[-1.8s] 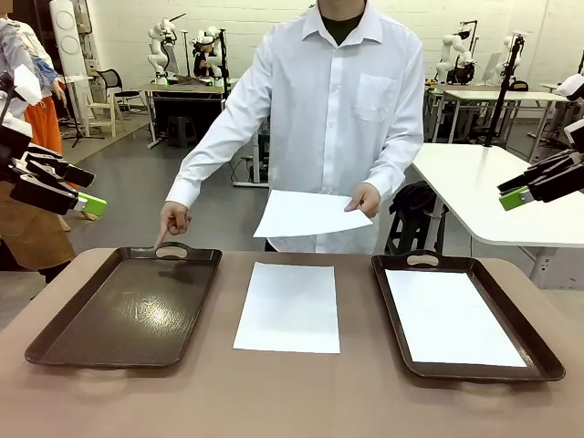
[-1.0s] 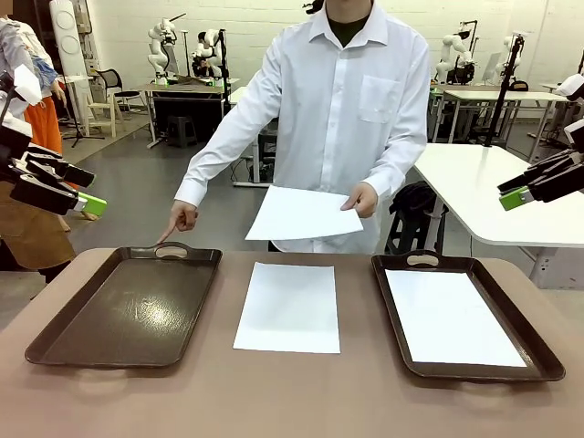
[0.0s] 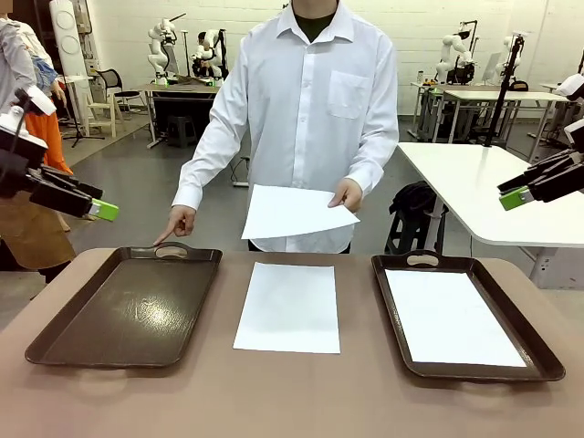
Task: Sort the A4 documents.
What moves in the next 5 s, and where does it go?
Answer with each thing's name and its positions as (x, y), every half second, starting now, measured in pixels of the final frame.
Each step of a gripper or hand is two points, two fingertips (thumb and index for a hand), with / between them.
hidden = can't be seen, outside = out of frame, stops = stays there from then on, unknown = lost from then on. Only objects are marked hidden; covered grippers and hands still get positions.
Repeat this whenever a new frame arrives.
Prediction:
robot's left gripper: (117, 215)/(104, 199) (185, 206)/(169, 217) (221, 207)/(207, 229) (238, 206)/(224, 229) (252, 210)/(238, 235) (265, 203)/(255, 231) (267, 207)/(258, 236) (272, 197)/(267, 223) (273, 207)/(272, 218) (272, 211)/(272, 213) (271, 212)/(271, 212)

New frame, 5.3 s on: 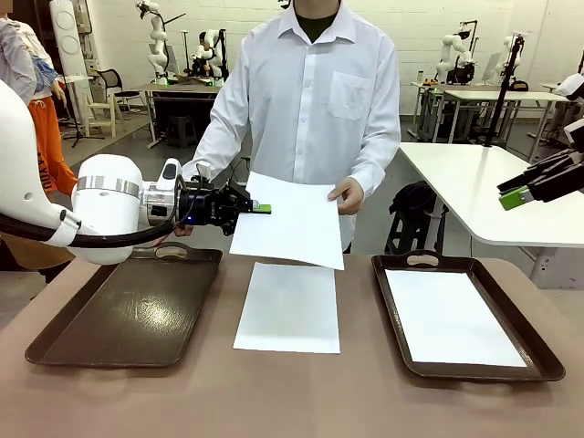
white A4 sheet: (289, 220) (276, 227) (267, 236) (258, 245) (224, 251) (180, 258) (167, 273) (157, 285) (149, 296) (146, 299) (144, 301)
hand on the right: (328, 198)/(337, 208) (331, 214)/(335, 222) (342, 228)/(345, 234) (353, 241)/(355, 247) (357, 246)/(360, 252) stops
robot's left gripper: (271, 212)/(271, 212) (271, 212)/(271, 212) (272, 211)/(272, 212) (269, 225)/(269, 225) (206, 231)/(206, 231) (176, 242)/(176, 242) (156, 260)/(155, 261) (146, 273)/(145, 273) (137, 283)/(136, 283) (130, 294)/(130, 294) (130, 293)/(127, 295)

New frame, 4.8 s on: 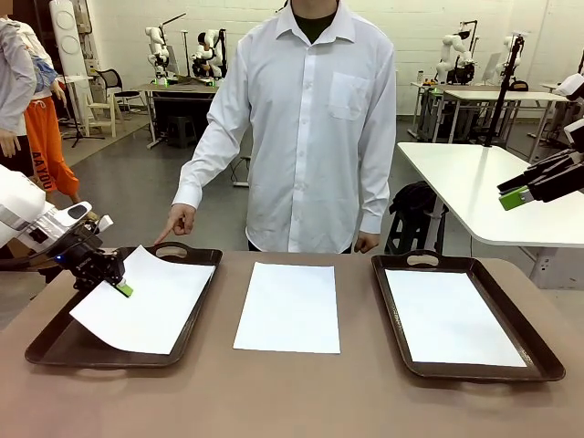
hand on the left: (187, 230)/(154, 244) (188, 227)/(159, 240) (205, 226)/(188, 234) (245, 240)/(239, 245) (249, 244)/(241, 249) stops
robot's left gripper: (129, 295)/(128, 295) (132, 291)/(122, 297) (129, 287)/(104, 298) (125, 275)/(94, 287) (126, 272)/(94, 286) (126, 273)/(94, 286) (127, 271)/(96, 284) (142, 211)/(116, 212) (109, 188)/(106, 183) (75, 170)/(72, 161) (81, 173)/(74, 163)

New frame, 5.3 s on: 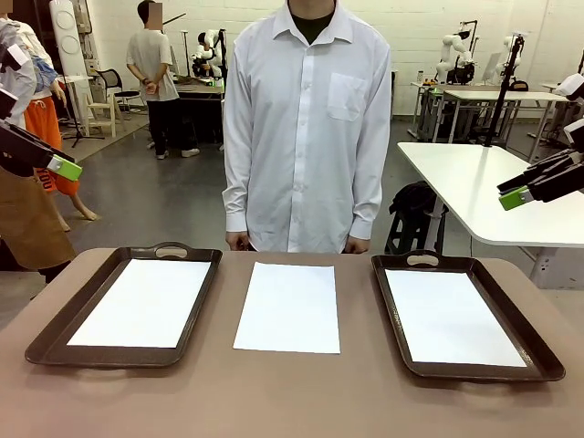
white A4 sheet: (290, 308) (290, 308) (290, 308) (286, 306) (283, 294) (294, 250) (304, 214) (297, 211) (286, 209) (274, 209) (269, 212)
hand on the left: (245, 243)/(239, 250) (250, 240)/(244, 246) (258, 260)/(249, 261) (258, 267)/(248, 267) (252, 257)/(245, 258) (256, 223)/(249, 224) (264, 203)/(254, 204) (264, 198)/(254, 201) (259, 198)/(249, 199) (255, 197)/(245, 198) (248, 196)/(238, 198)
hand on the right: (347, 248)/(351, 253) (344, 248)/(349, 253) (332, 236)/(336, 242) (328, 231)/(333, 238) (332, 230)/(334, 239) (340, 220)/(337, 231) (338, 206)/(346, 210) (337, 202)/(344, 208) (394, 225)/(414, 244) (410, 231)/(435, 254) (411, 231)/(435, 254)

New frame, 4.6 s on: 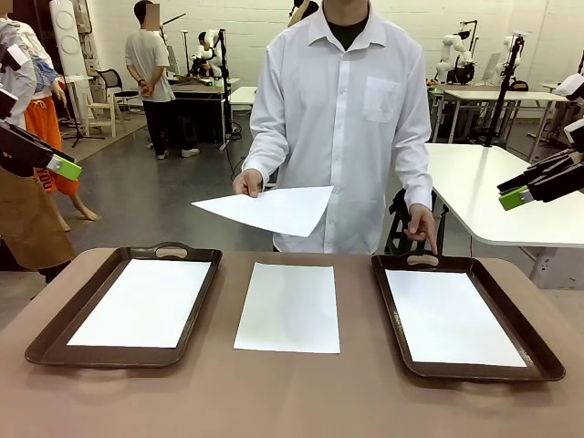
hand on the left: (254, 196)/(244, 198) (246, 196)/(236, 198) (239, 196)/(229, 198) (239, 194)/(229, 197) (242, 195)/(232, 198) stops
robot's right gripper: (502, 193)/(502, 204) (502, 193)/(502, 204) (485, 202)/(486, 209) (429, 213)/(429, 207) (383, 217)/(385, 197) (357, 221)/(359, 194) (337, 227)/(339, 199) (320, 232)/(320, 205) (316, 226)/(313, 199) (306, 222)/(305, 193) (305, 225)/(304, 195)

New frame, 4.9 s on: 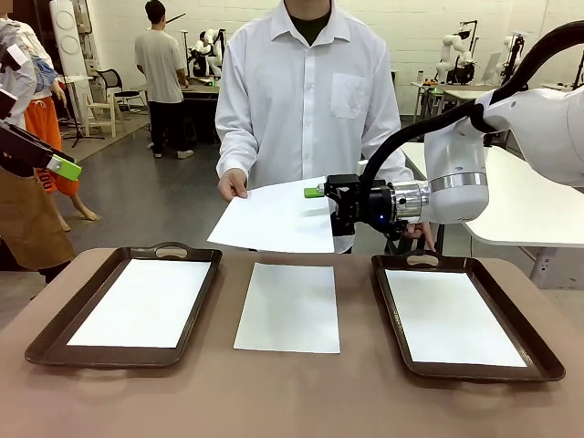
white A4 sheet: (278, 217) (279, 218) (280, 218) (280, 217) (284, 228) (295, 235) (293, 235) (291, 235) (292, 235) (291, 235) (330, 244)
hand on the left: (245, 197)/(234, 201) (245, 197)/(234, 201) (245, 197)/(234, 201) (246, 196)/(234, 201) (240, 204)/(241, 212) (255, 244)/(246, 249) (250, 246)/(243, 252) stops
robot's right gripper: (305, 224)/(304, 194) (302, 223)/(302, 200) (300, 218)/(300, 209) (301, 214)/(301, 213) (301, 213)/(301, 213) (301, 214)/(301, 213) (301, 214)/(301, 213) (301, 214)/(301, 213) (301, 214)/(301, 213) (301, 214)/(301, 213) (337, 220)/(337, 220)

